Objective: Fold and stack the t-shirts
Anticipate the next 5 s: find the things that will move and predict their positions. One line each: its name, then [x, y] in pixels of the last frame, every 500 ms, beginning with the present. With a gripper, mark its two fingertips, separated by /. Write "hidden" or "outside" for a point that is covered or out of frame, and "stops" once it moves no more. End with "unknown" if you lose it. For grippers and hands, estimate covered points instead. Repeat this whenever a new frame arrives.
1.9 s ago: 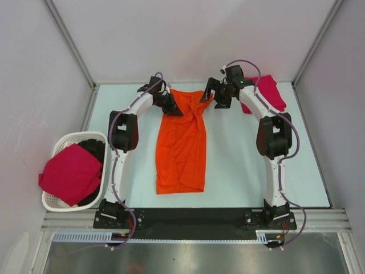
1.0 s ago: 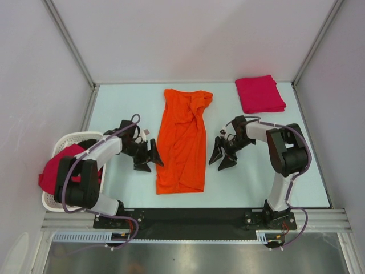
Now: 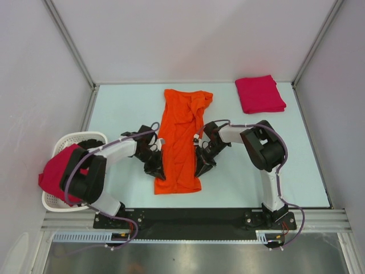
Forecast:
robot's left gripper: [165, 179]/[165, 179] [167, 184]/[167, 184] [164, 163]/[176, 161] [182, 110]/[198, 110] [177, 107]/[194, 108] [184, 113]/[201, 115] [195, 103]/[212, 106] [199, 113]/[205, 114] [199, 117]/[206, 119] [201, 118]/[201, 118] [191, 108]/[191, 108]
robot's right gripper: [196, 177]/[196, 177] [202, 183]/[202, 183] [196, 166]/[208, 168] [204, 125]/[217, 131] [198, 105]/[208, 112] [213, 101]/[222, 110] [221, 107]/[228, 115] [221, 107]/[229, 116] [226, 107]/[232, 116] [226, 111]/[232, 119] [225, 112]/[230, 120]

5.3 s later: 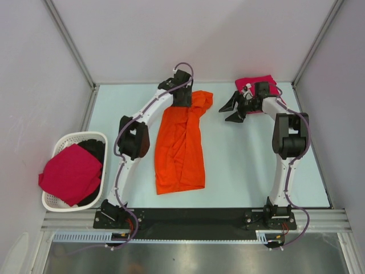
robot's left gripper: [176, 106]/[188, 107] [173, 115]/[174, 115] [147, 160]/[160, 156] [150, 160]/[163, 156] [152, 154]/[164, 150] [153, 147]/[165, 142] [160, 146]/[172, 142] [181, 116]/[194, 112] [181, 104]/[194, 100] [191, 111]/[207, 110] [150, 91]/[167, 87]
robot's right gripper: [219, 112]/[225, 120] [213, 127]/[217, 131] [212, 168]/[218, 173] [204, 182]/[212, 186] [197, 183]/[198, 183] [201, 187]/[201, 187] [204, 194]/[204, 194] [203, 196]/[215, 197] [209, 155]/[226, 159] [209, 135]/[224, 140] [209, 96]/[218, 105]

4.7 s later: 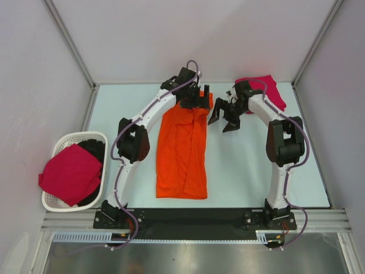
robot's left gripper: [192, 108]/[208, 108] [142, 93]/[158, 88] [153, 110]/[169, 106] [150, 108]/[166, 104] [150, 109]/[166, 105] [150, 109]/[166, 105] [149, 109]/[166, 105] [149, 109]/[165, 106] [149, 112]/[165, 108] stops
robot's right gripper: [209, 124]/[223, 131] [207, 94]/[212, 100] [198, 100]/[203, 106] [207, 100]/[212, 106] [203, 102]/[207, 107] [205, 102]/[209, 107] [205, 105]/[209, 109] [204, 108]/[204, 108] [199, 103]/[199, 103] [189, 102]/[189, 102] [176, 105]/[176, 105]

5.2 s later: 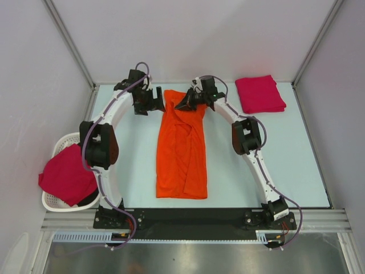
robot's left gripper: [148, 114]/[164, 111] [148, 113]/[164, 109] [148, 114]/[164, 111] [149, 113]/[165, 110] [153, 130]/[168, 127] [164, 172]/[176, 168] [175, 190]/[187, 188] [185, 188]/[196, 187] [187, 191]/[188, 191] [186, 183]/[186, 183] [179, 192]/[179, 192]
robot's right gripper: [175, 109]/[175, 109] [173, 115]/[173, 115] [170, 111]/[170, 111] [170, 106]/[181, 113] [187, 126]/[199, 131] [202, 131]/[215, 136] [206, 132]/[219, 137] [213, 131]/[225, 137] [215, 130]/[227, 136] [214, 132]/[225, 138] [200, 137]/[210, 142]

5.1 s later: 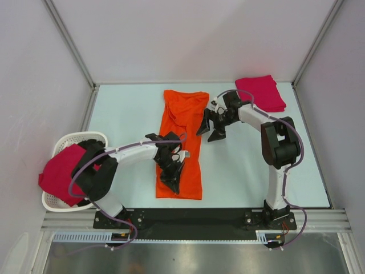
robot's left gripper: [178, 193]/[178, 193] [179, 195]/[179, 195] [178, 198]/[178, 198] [171, 192]/[185, 194] [167, 141]/[184, 144] [140, 170]/[157, 167] [146, 189]/[158, 184] [154, 188]/[161, 185] [161, 191]/[161, 191] [154, 198]/[161, 196] [150, 139]/[167, 137]
robot's right gripper: [197, 135]/[208, 140] [185, 125]/[195, 130] [182, 124]/[194, 128] [182, 121]/[194, 123] [204, 100]/[218, 103] [213, 157]/[225, 162] [211, 174]/[219, 181] [197, 176]/[203, 180] [200, 181]/[200, 181] [203, 184]/[203, 184] [206, 134]/[215, 136]

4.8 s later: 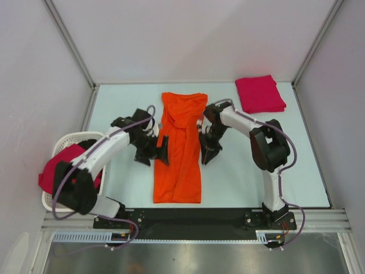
robot's left gripper: [151, 166]/[168, 165] [160, 119]/[174, 114] [157, 102]/[169, 93] [163, 107]/[173, 97] [164, 106]/[172, 99] [170, 105]/[170, 105] [168, 104]/[168, 104] [162, 104]/[170, 96] [149, 95]/[160, 86] [148, 110]/[162, 102] [144, 138]/[160, 132]
robot's right gripper: [203, 164]/[205, 164] [210, 118]/[219, 123] [203, 108]/[212, 113] [197, 102]/[204, 109] [186, 103]/[192, 109] [190, 108]/[191, 108] [189, 107]/[189, 107] [186, 100]/[192, 105] [195, 94]/[208, 101] [185, 114]/[191, 118] [179, 134]/[184, 137]

